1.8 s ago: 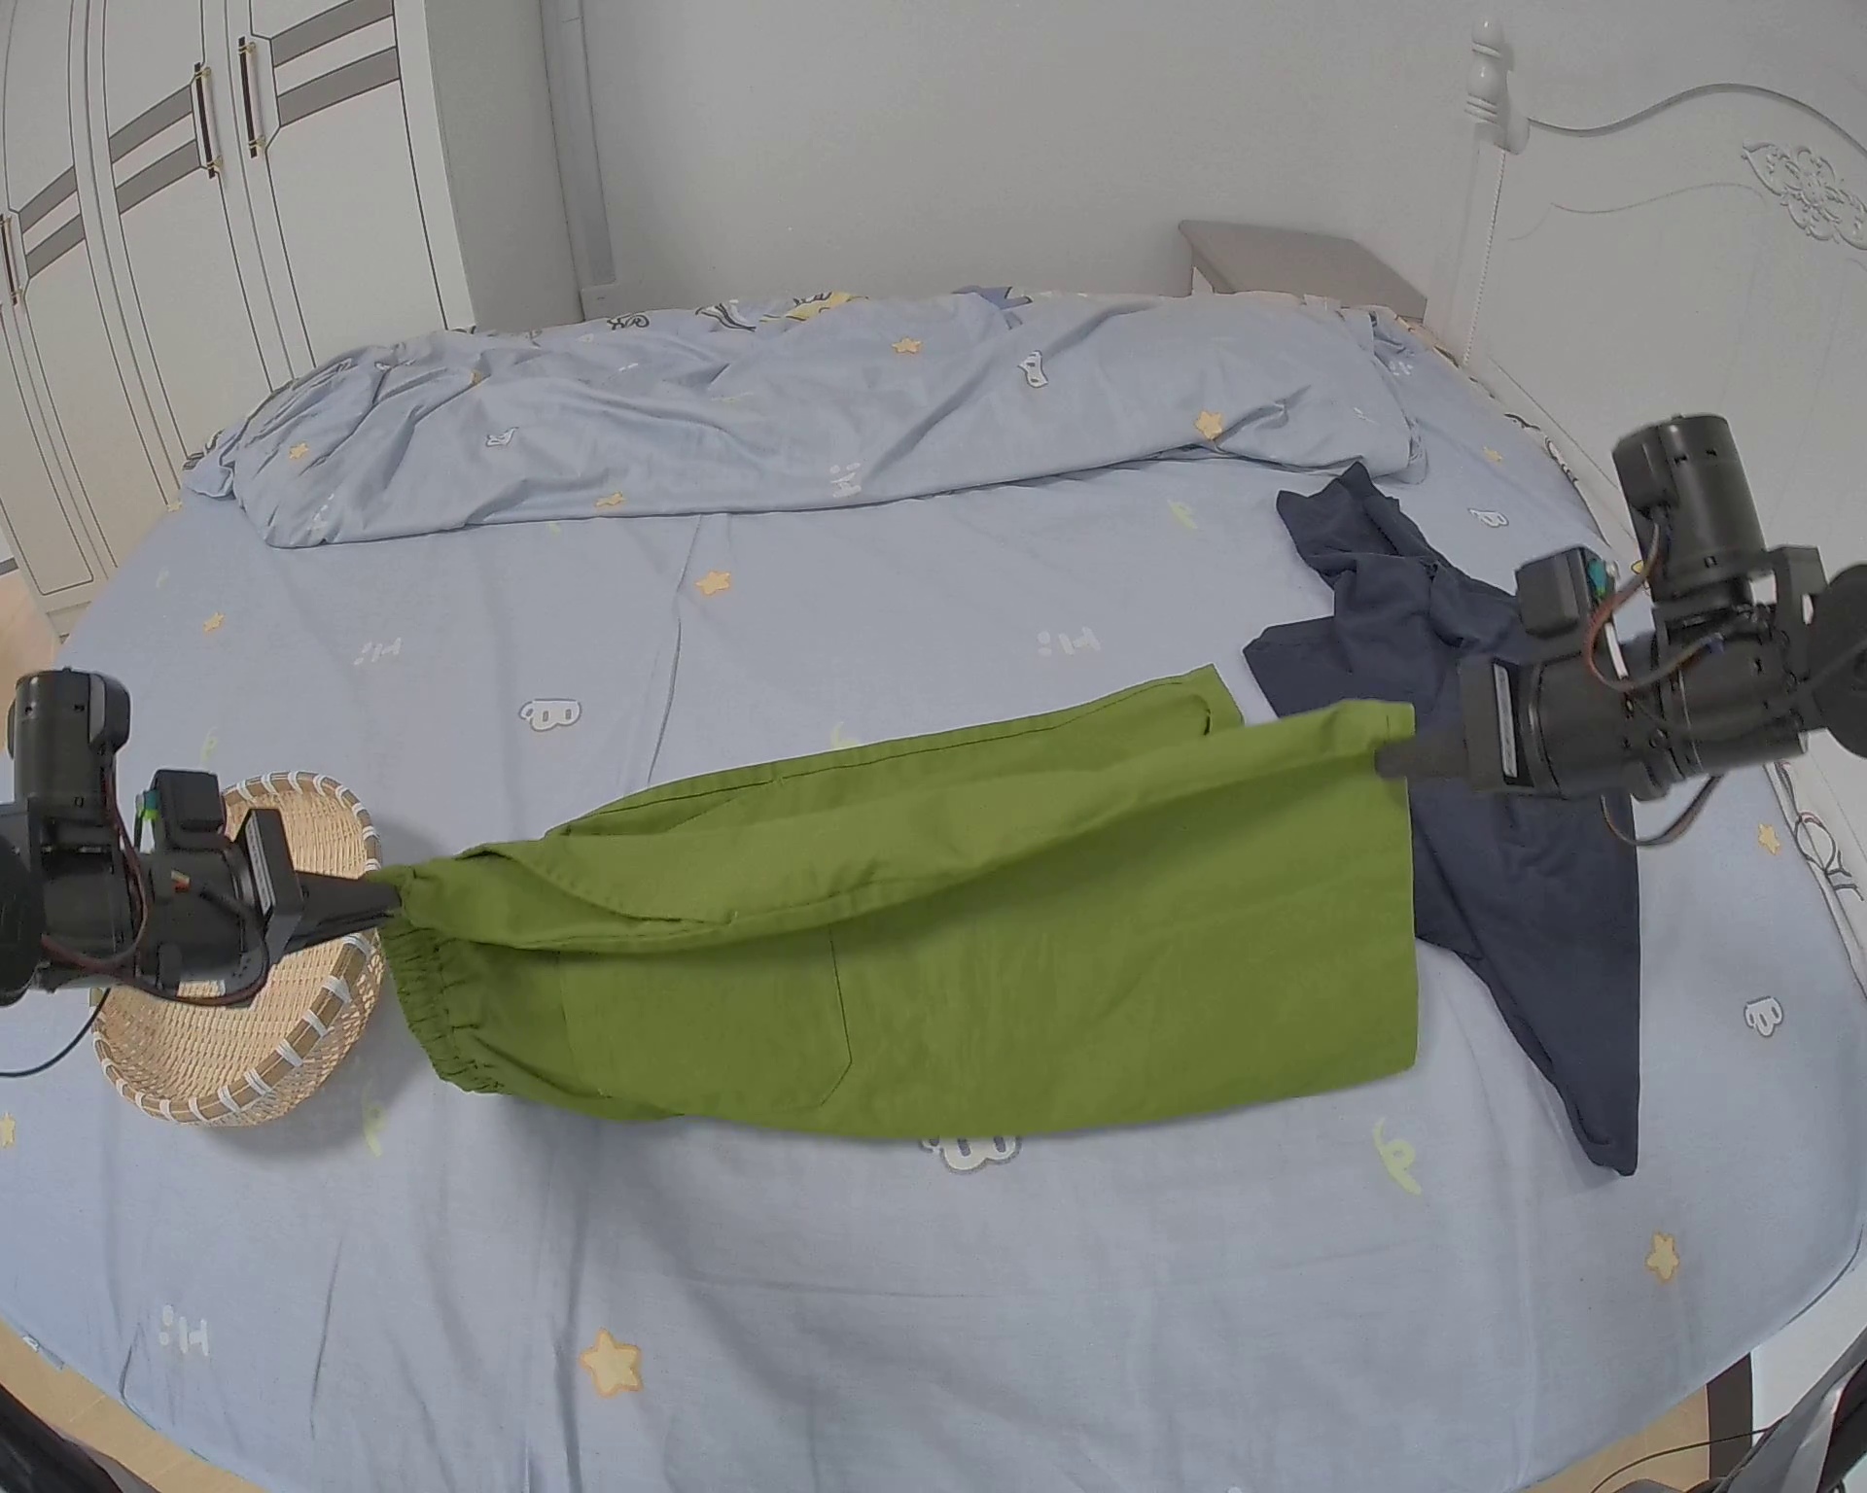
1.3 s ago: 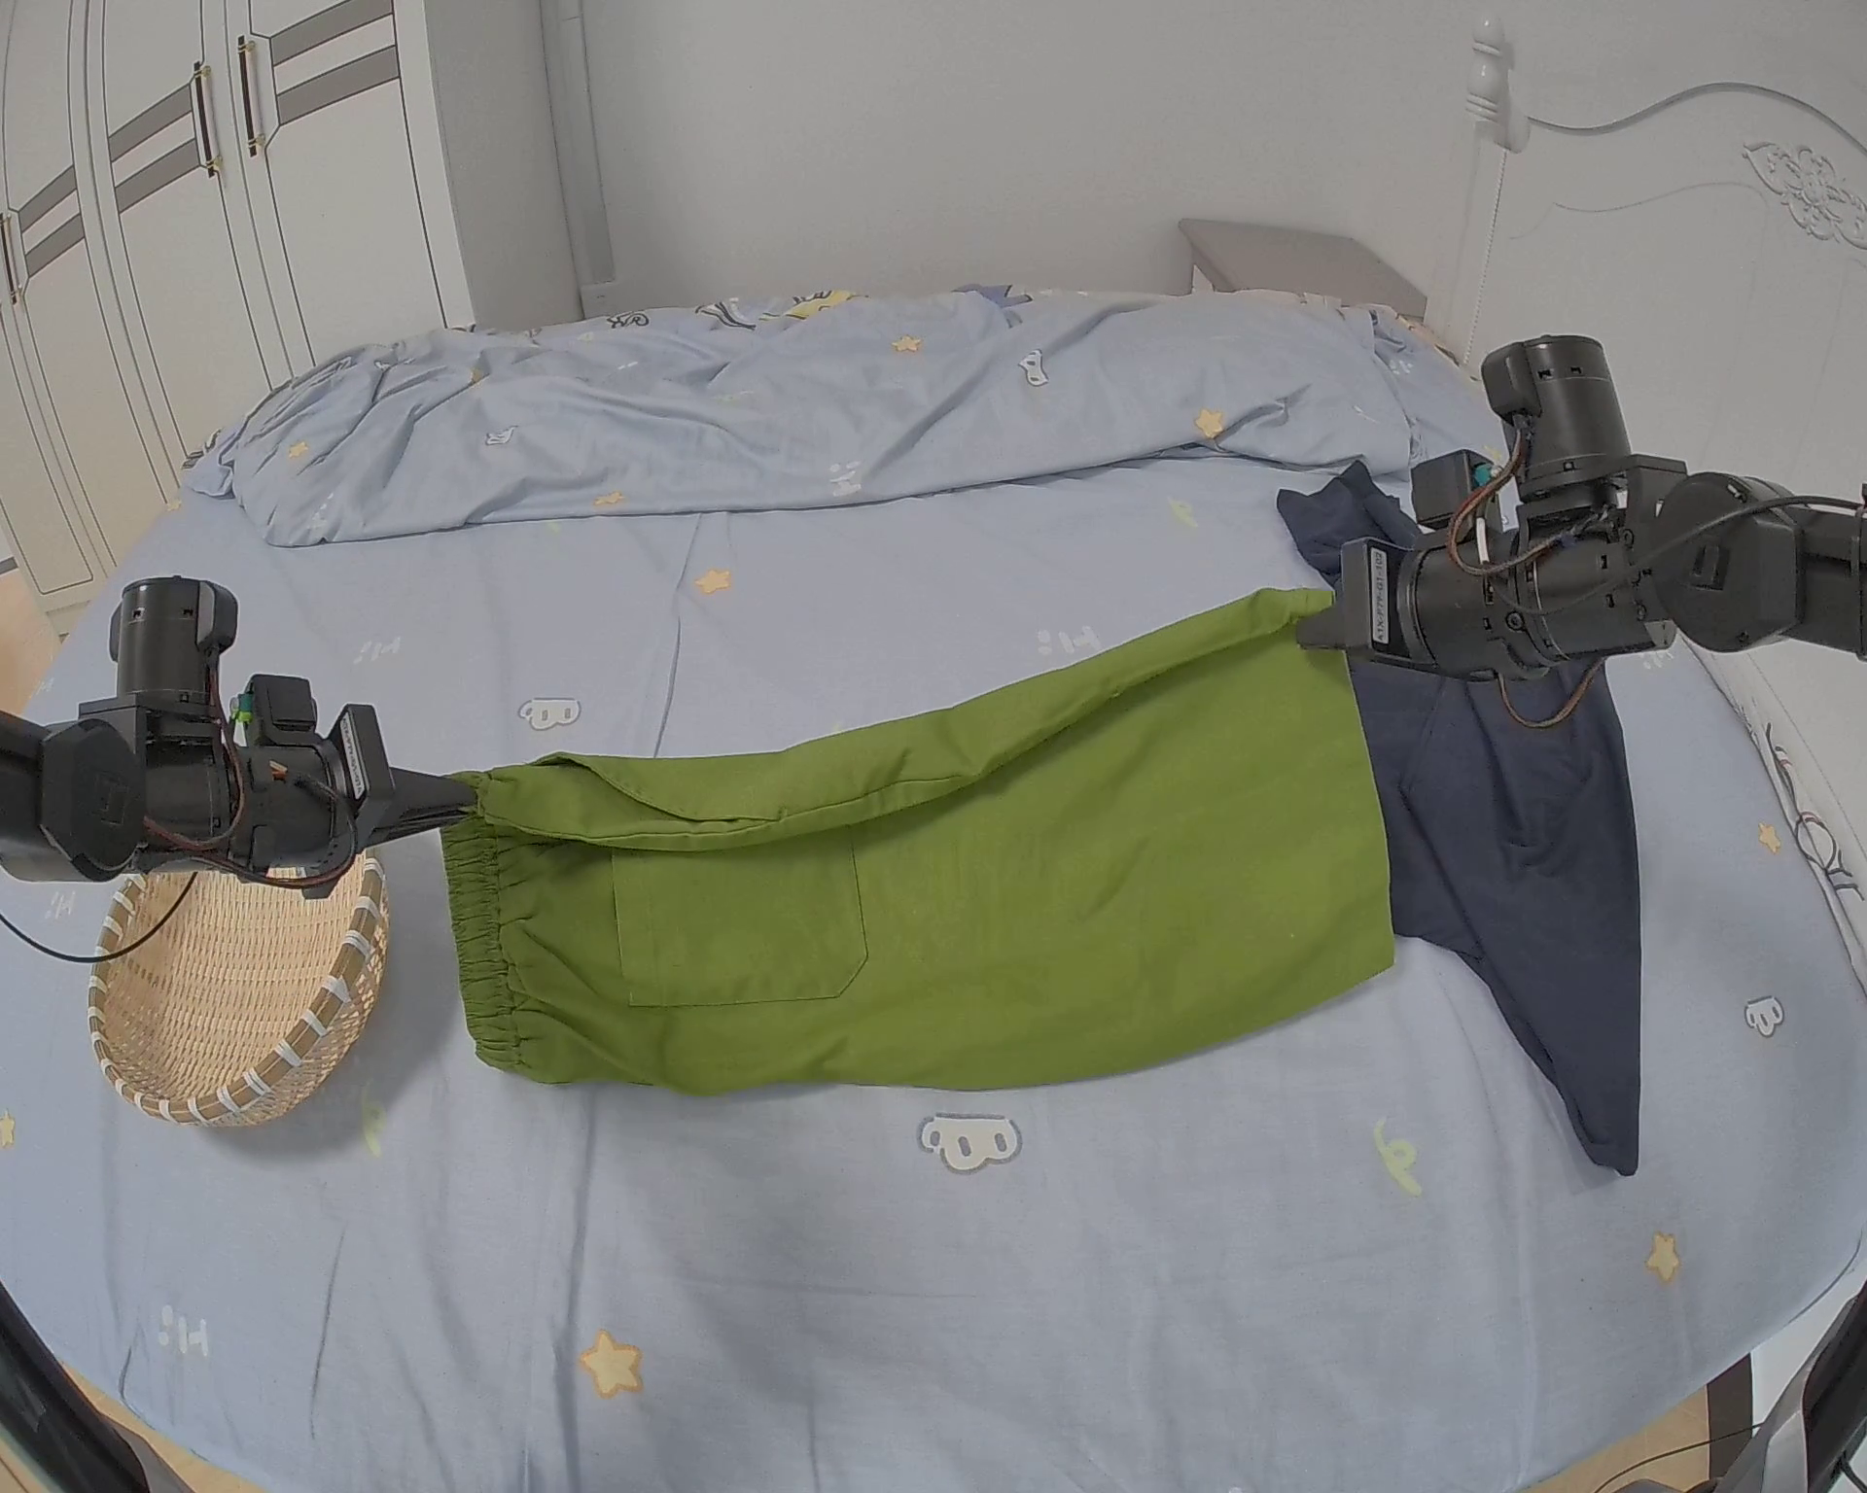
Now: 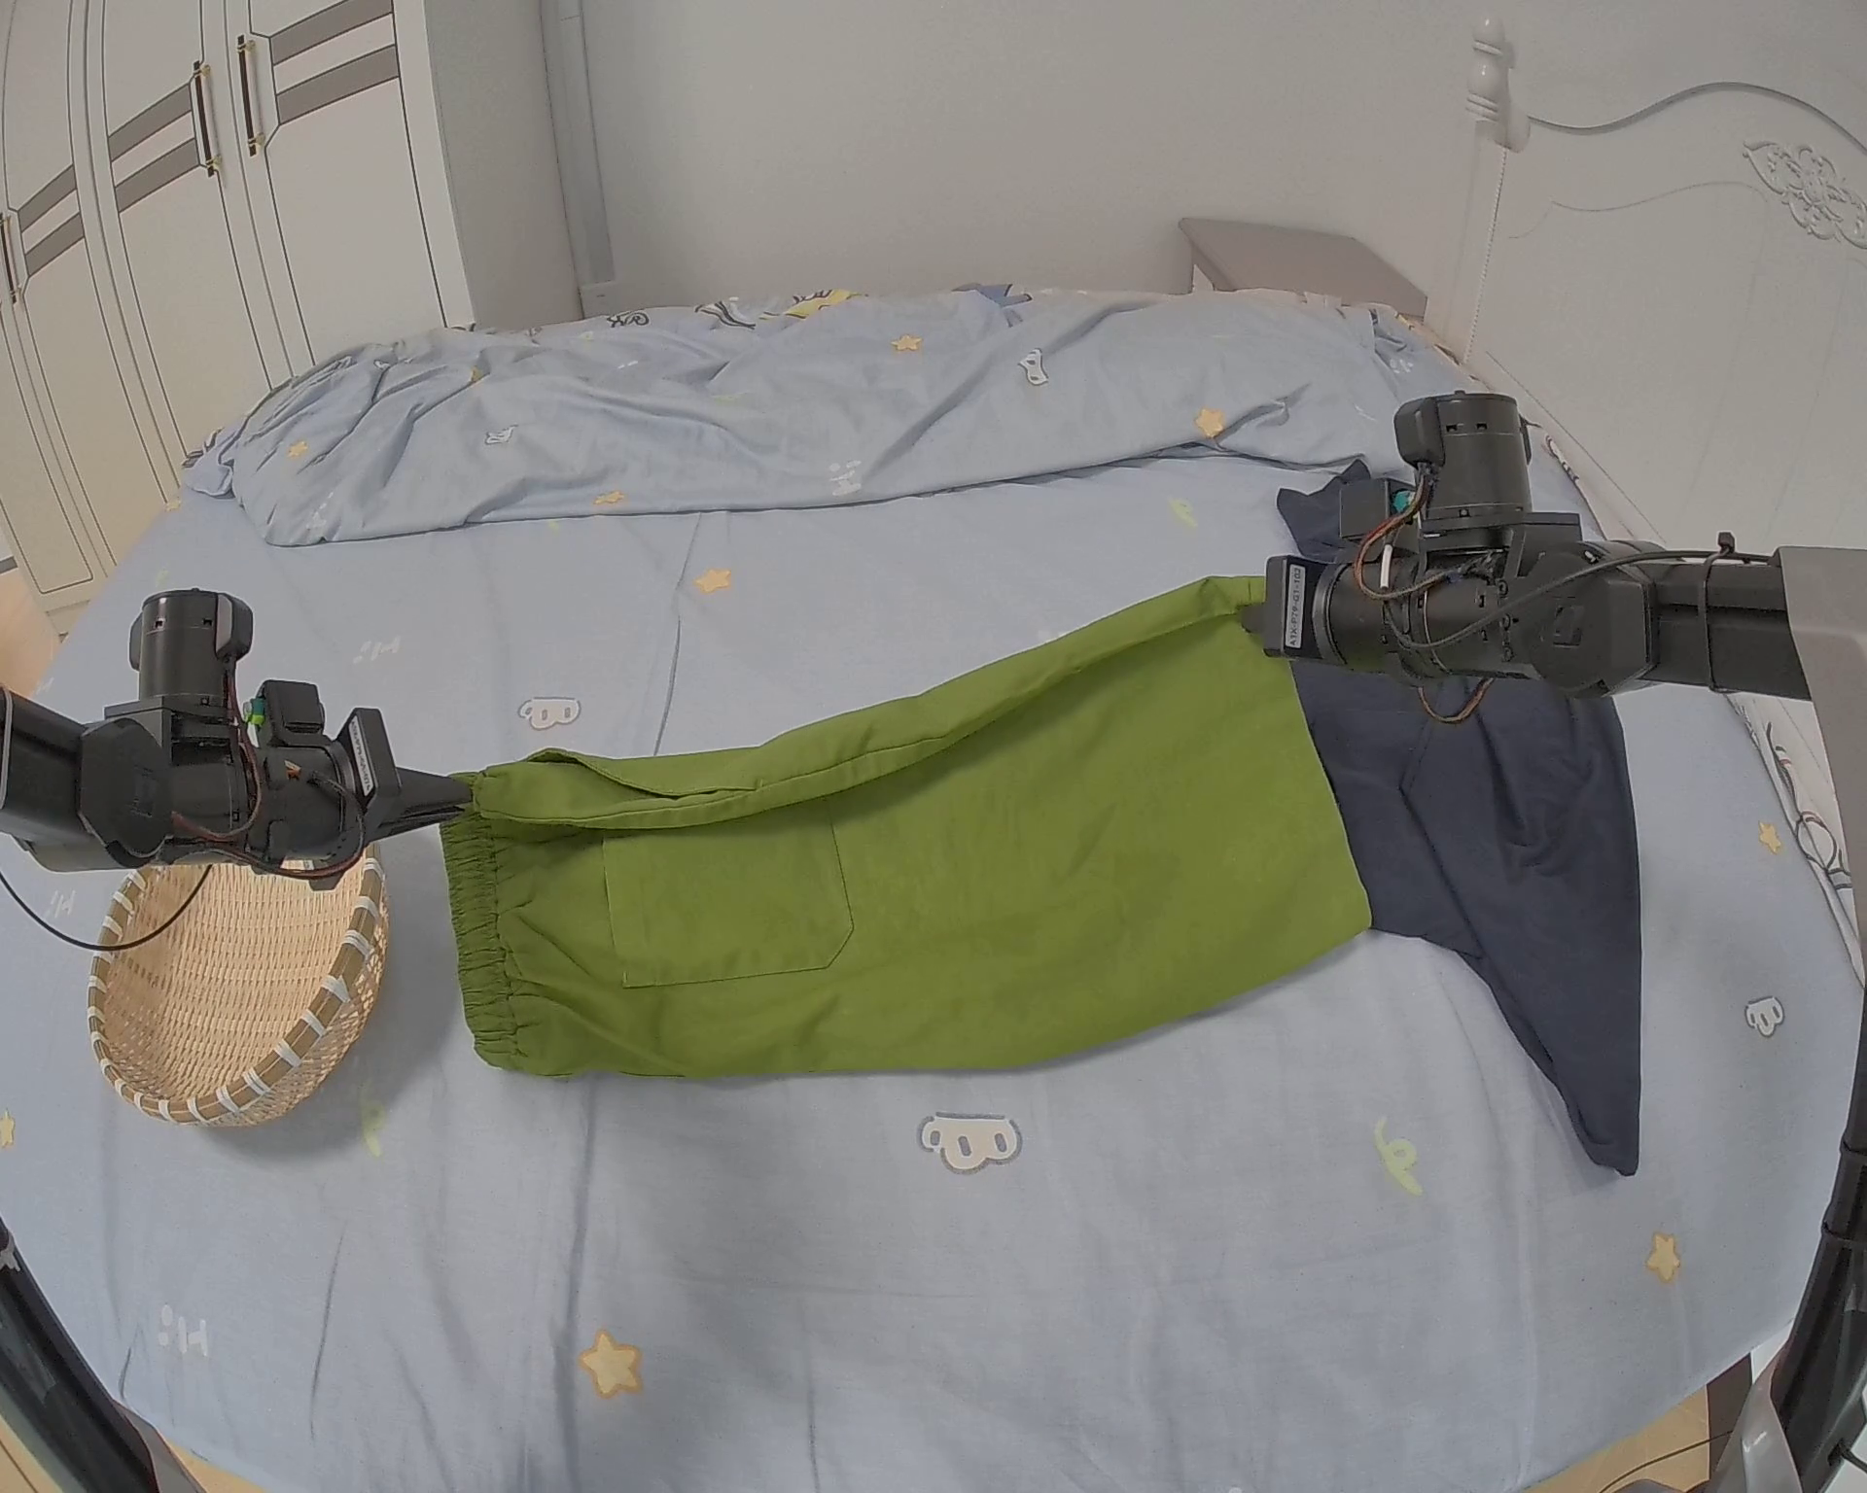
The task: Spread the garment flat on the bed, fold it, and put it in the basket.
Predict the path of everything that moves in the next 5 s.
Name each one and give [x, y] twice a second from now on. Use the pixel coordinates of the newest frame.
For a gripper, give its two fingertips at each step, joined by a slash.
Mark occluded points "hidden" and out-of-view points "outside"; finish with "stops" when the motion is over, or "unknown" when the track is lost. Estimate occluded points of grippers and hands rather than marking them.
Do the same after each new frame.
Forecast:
robot's left gripper: [459, 798]/[465, 792] [471, 794]/[476, 788] [480, 796]/[486, 790] [487, 825]/[563, 750] [508, 797]/[584, 713] [487, 789]/[563, 695] [470, 922]/[551, 857] [511, 951]/[593, 893] [516, 962]/[597, 905] [549, 947]/[577, 927] [546, 905]/[557, 896]
robot's right gripper: [1249, 619]/[1256, 620] [1227, 643]/[1233, 644] [1215, 663]/[1222, 664] [1148, 685]/[1262, 694] [1187, 723]/[1301, 734] [1257, 742]/[1370, 761] [1307, 740]/[1420, 761] [1294, 745]/[1409, 765] [1291, 752]/[1405, 771] [1288, 761]/[1402, 779] [1306, 760]/[1418, 780]

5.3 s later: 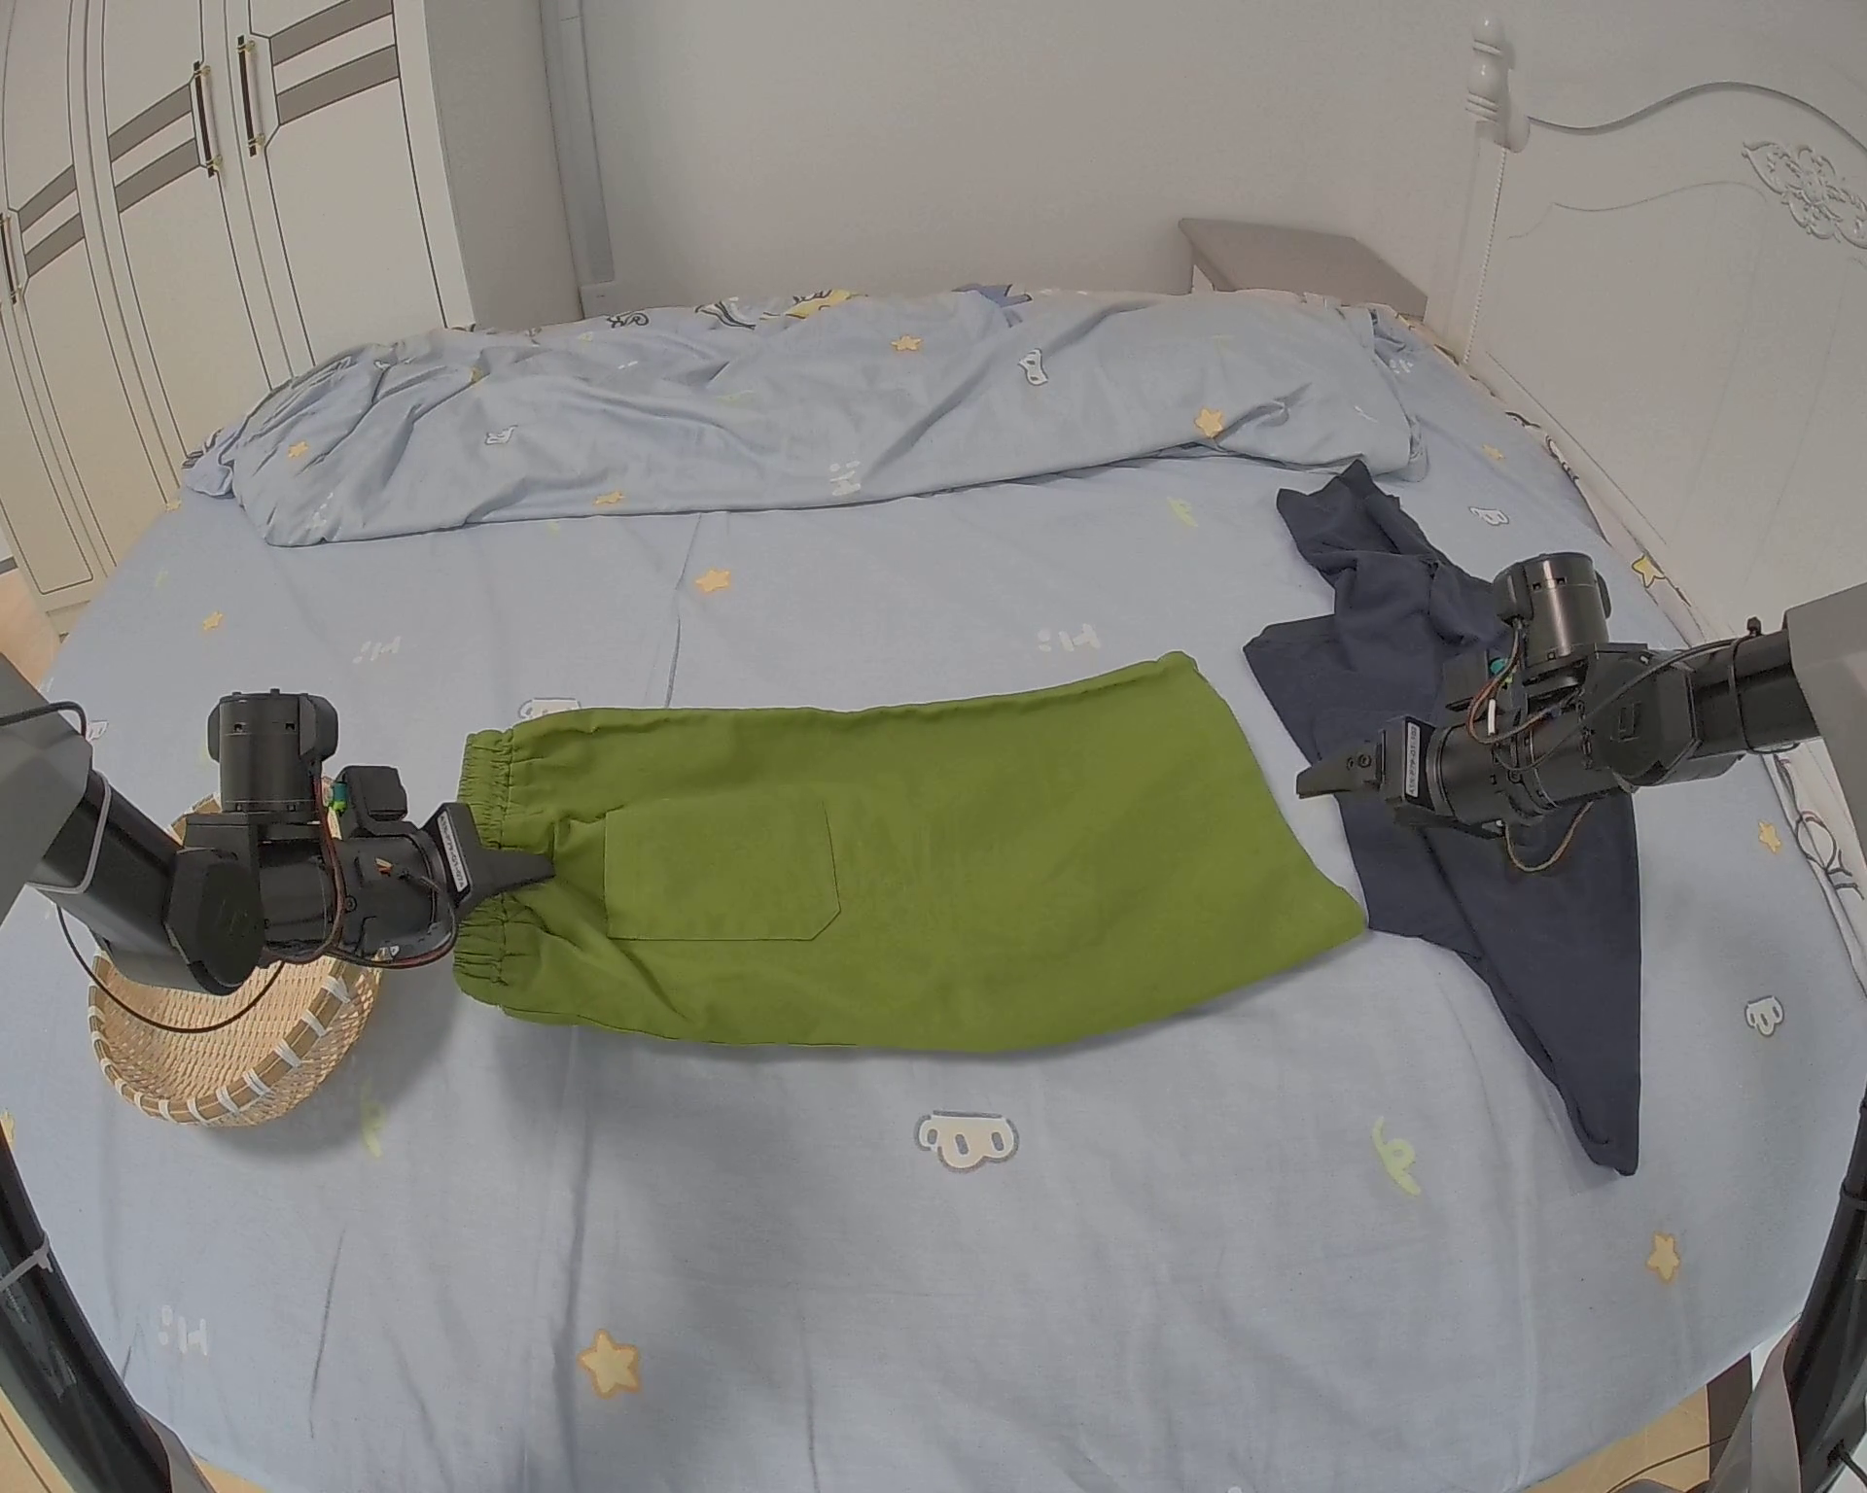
green shorts: [899, 860] [896, 857] [896, 857] [896, 857] [895, 857] [893, 857] [891, 875] [893, 986] [917, 1162] [917, 1207] [901, 1224]
robot's left gripper: [535, 873]/[546, 865] [531, 860]/[541, 851] [531, 858]/[541, 849] [531, 858]/[541, 849] [533, 858]/[544, 849] [533, 857]/[544, 848] [520, 879]/[530, 870] [470, 969]/[482, 963] [448, 1148]/[461, 1146] [446, 1179]/[459, 1178] [441, 1179]/[454, 1178]
robot's right gripper: [1302, 786]/[1398, 815] [1266, 844]/[1346, 881] [1256, 855]/[1335, 889] [1246, 872]/[1326, 906] [1231, 903]/[1313, 936] [1283, 920]/[1291, 924] [1299, 929]/[1307, 932] [1355, 1054]/[1365, 1055] [1413, 1309]/[1422, 1305] [1411, 1345]/[1420, 1340] [1364, 1351]/[1455, 1306]

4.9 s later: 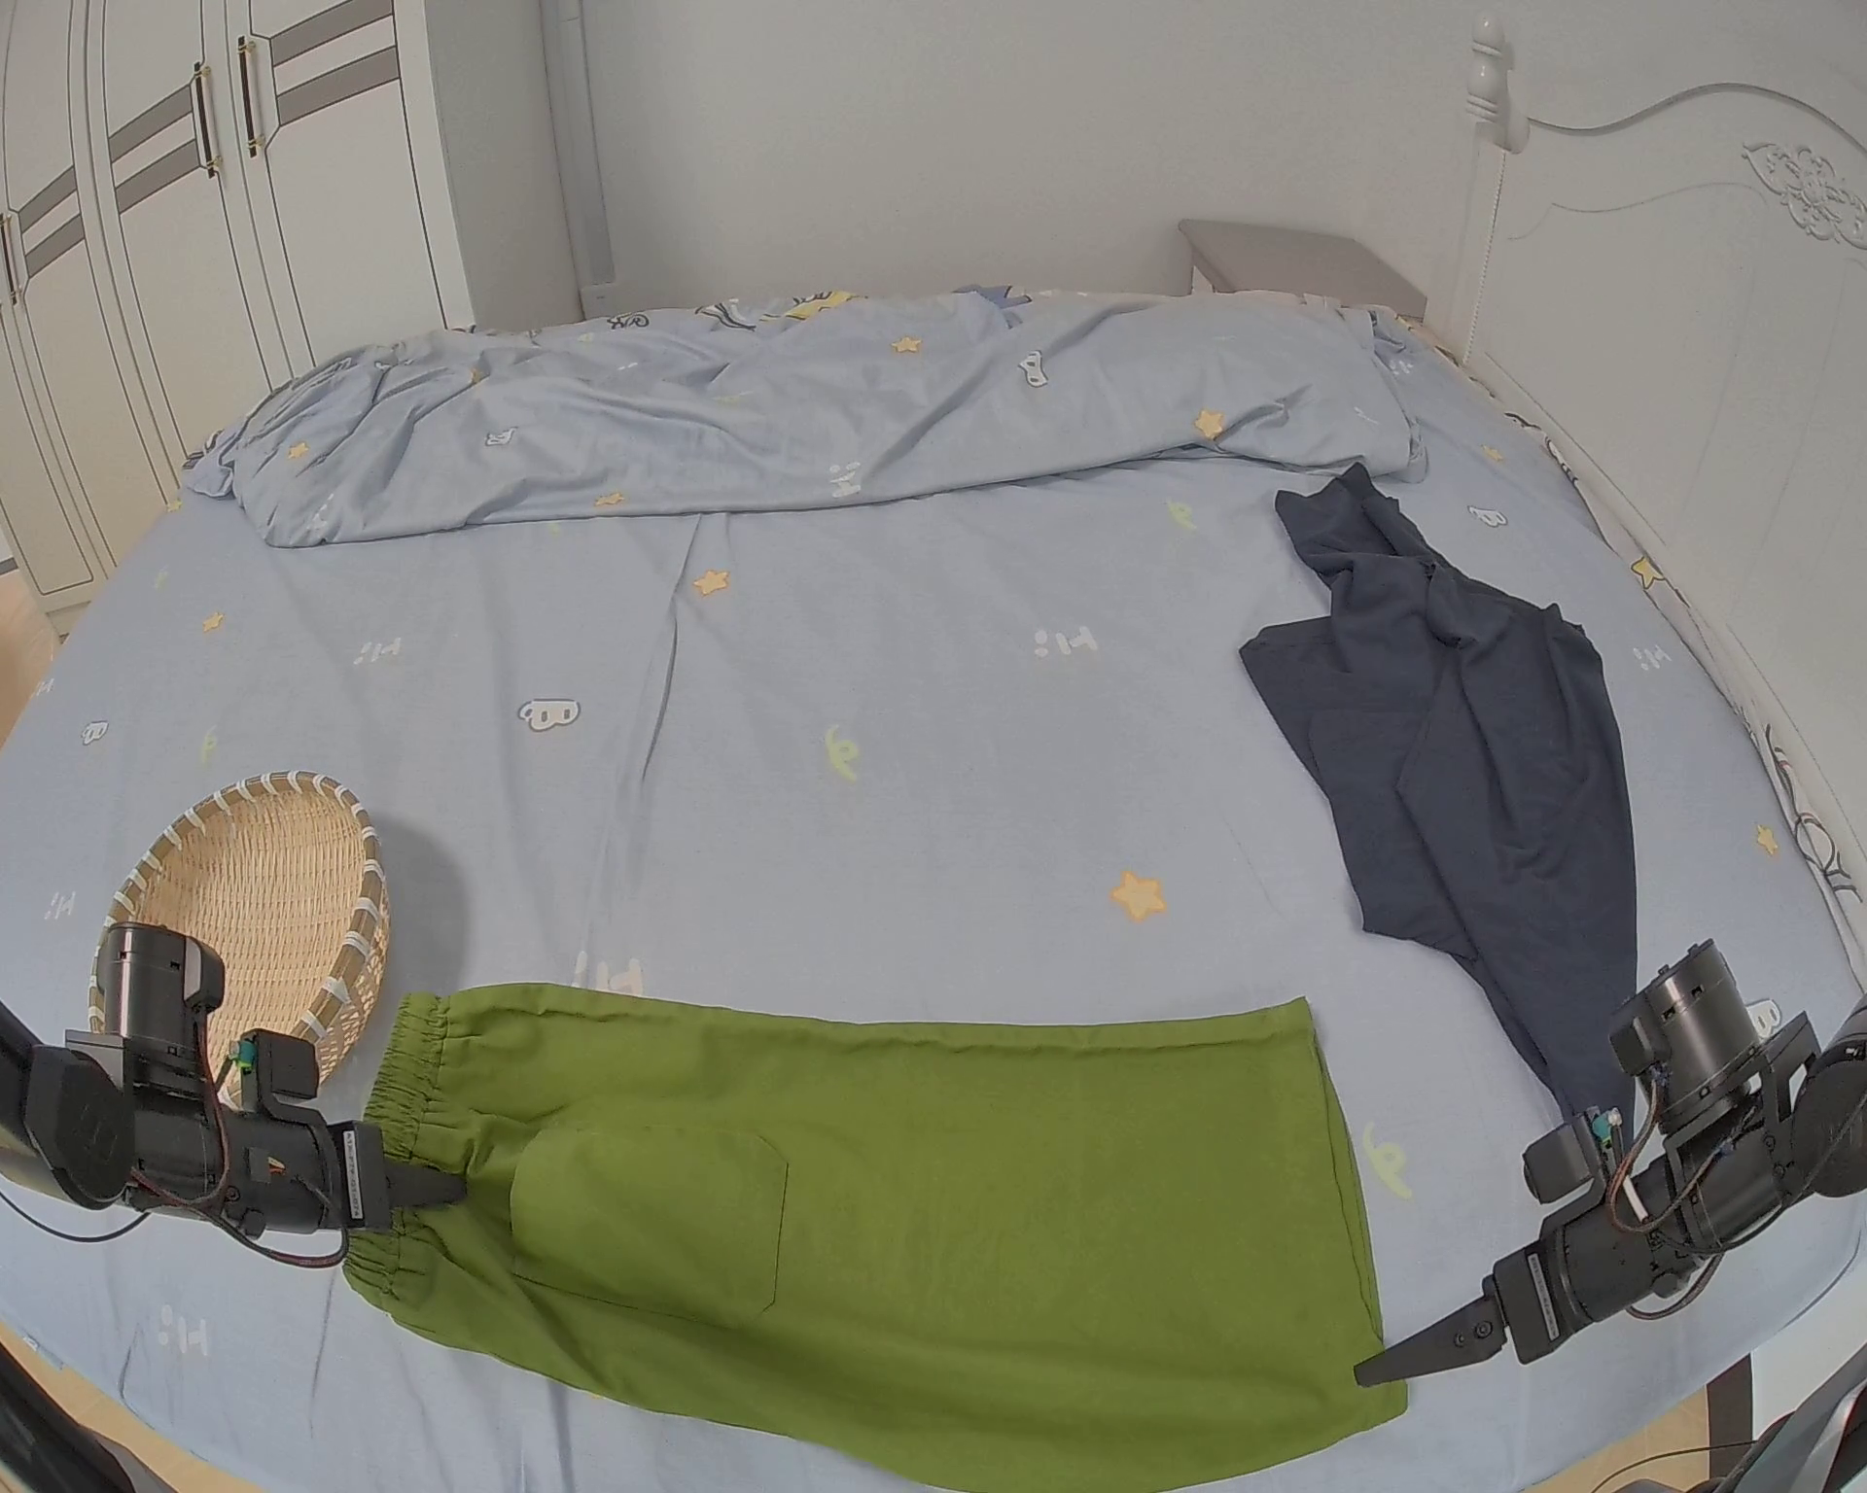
green shorts: [910, 1228] [866, 1209] [823, 1191] [779, 1172] [864, 1160] [921, 1186] [960, 1217] [980, 1234] stops
robot's left gripper: [445, 1183]/[458, 1183] [392, 1135]/[406, 1135] [278, 1064]/[290, 1063] [409, 982]/[429, 981] [722, 971]/[751, 975] [967, 1075]/[1000, 1082] [1074, 1159]/[1105, 1166] [1048, 1158]/[1264, 1193] [915, 1032]/[1110, 976] [674, 1095]/[790, 1079] [705, 1150]/[816, 1140]
robot's right gripper: [1362, 1372]/[1452, 1326] [1374, 1125]/[1478, 1096] [1384, 1101]/[1489, 1078] [1385, 1102]/[1490, 1078] [1389, 1104]/[1496, 1077] [1389, 1110]/[1497, 1083] [1389, 1112]/[1497, 1084] [1387, 1117]/[1496, 1089] [1339, 1118]/[1451, 1085] [1078, 1167]/[1208, 1120] [1059, 1376]/[1188, 1316]

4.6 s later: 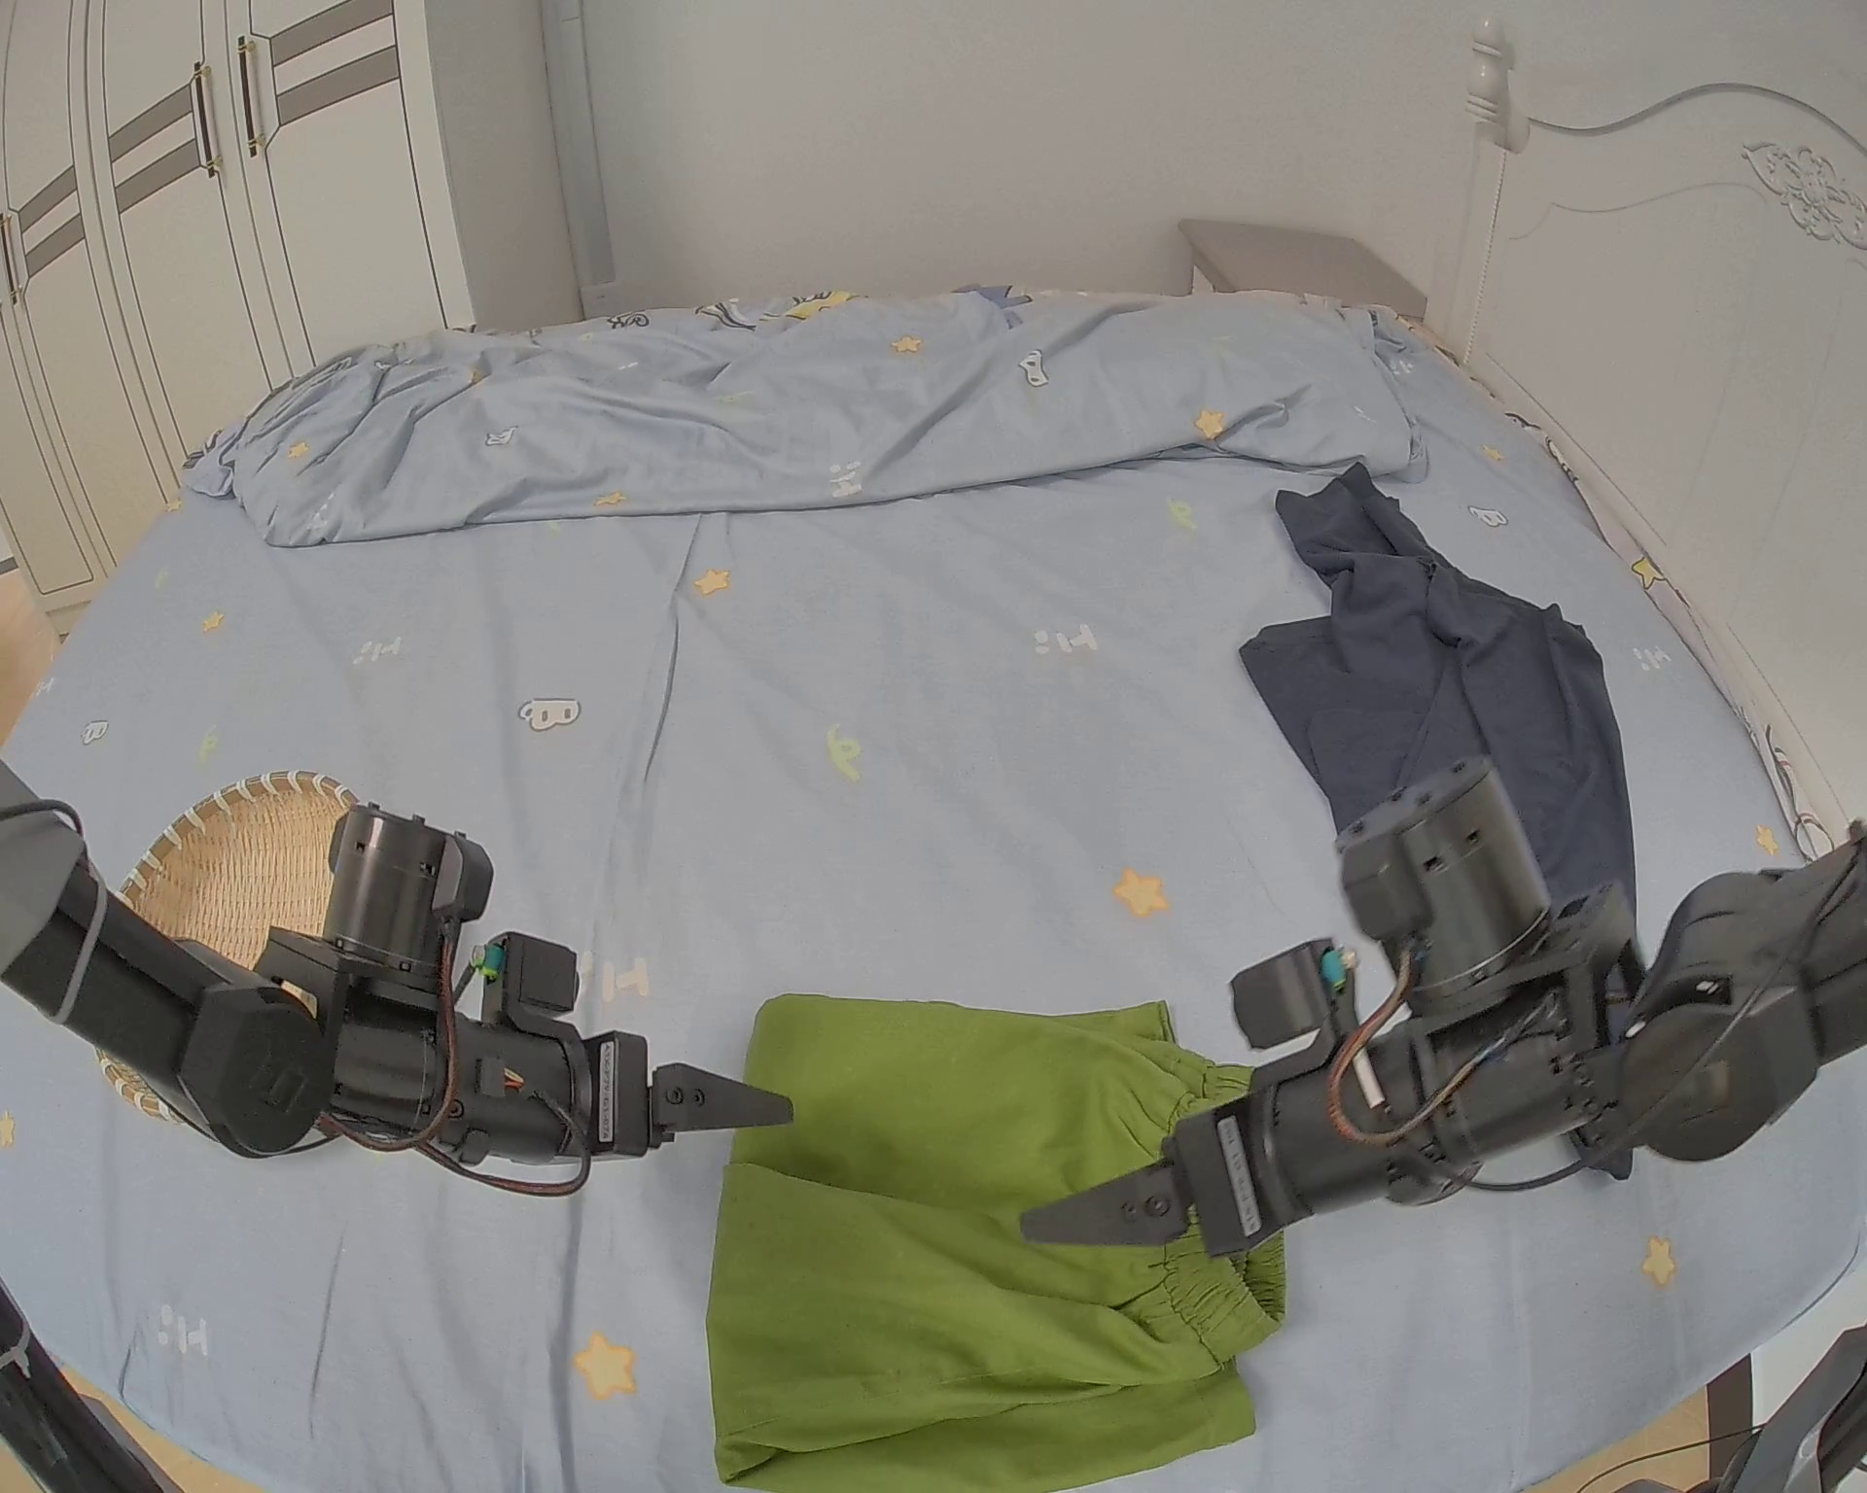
green shorts: [977, 1239] [993, 1241] [1009, 1242] [1011, 1236] [1003, 1226] [908, 1189] [743, 1065] [672, 1008] [690, 1034] [707, 1057] [749, 1084]
robot's left gripper: [673, 1120]/[786, 1106] [721, 1154]/[831, 1147] [789, 1202]/[901, 1199] [856, 1238]/[972, 1249] [926, 1255]/[942, 1256] [864, 1168]/[881, 1163] [698, 977]/[714, 970] [638, 924]/[653, 916] [688, 973]/[704, 967] [701, 1005]/[717, 1002] [762, 1068]/[779, 1079]
robot's right gripper: [1035, 1213]/[1167, 1162] [1089, 1395]/[1216, 1337] [1111, 1395]/[1232, 1340] [1104, 1384]/[1220, 1327] [1104, 1348]/[1218, 1295] [1188, 1025]/[1293, 1021] [1354, 858]/[1438, 893] [1373, 839]/[1456, 878] [1383, 827]/[1465, 869] stops

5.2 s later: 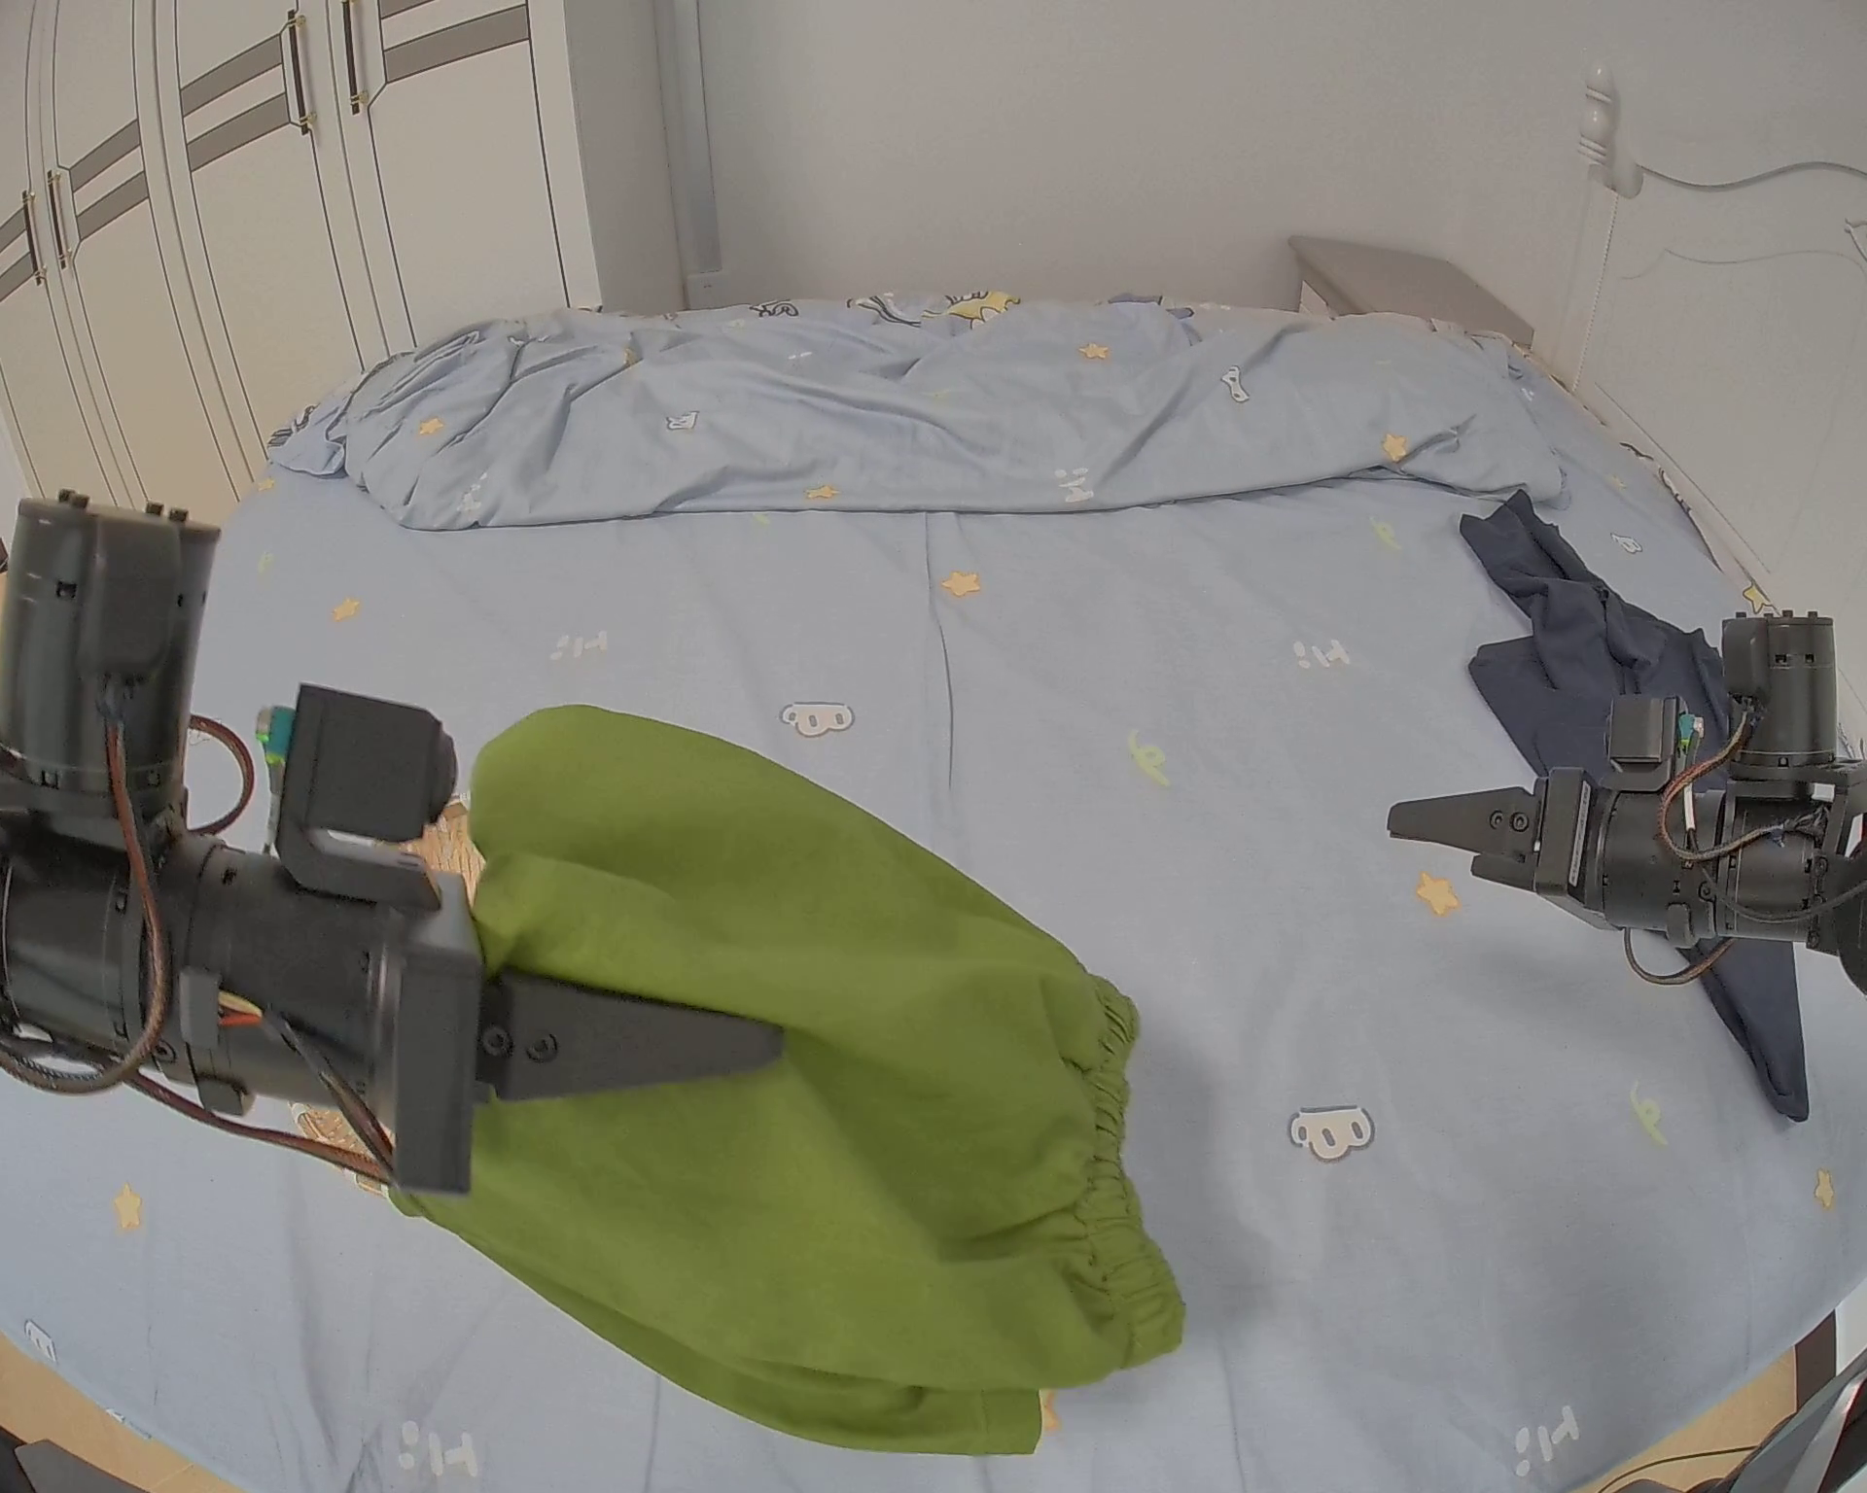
green shorts: [776, 1096] [675, 1031] [574, 965] [527, 939] stops
robot's left gripper: [752, 1011]/[768, 1026] [492, 675]/[503, 677] [442, 810]/[451, 807] [439, 955]/[448, 951] [469, 1032]/[482, 1030] [413, 983]/[488, 974] [320, 935]/[422, 955] [154, 897]/[263, 964] [124, 1251]/[256, 1426] [74, 1257]/[203, 1322] [92, 1259]/[227, 1332]
robot's right gripper: [1397, 821]/[1477, 863] [1398, 821]/[1479, 863] [1407, 807]/[1487, 849] [1409, 806]/[1488, 847] [1406, 811]/[1486, 852] [1406, 812]/[1485, 852] [1430, 855]/[1514, 849] [1604, 934]/[1682, 882] [1708, 1263]/[1786, 1143] [1693, 1338]/[1795, 1233] [1728, 1254]/[1839, 1183]

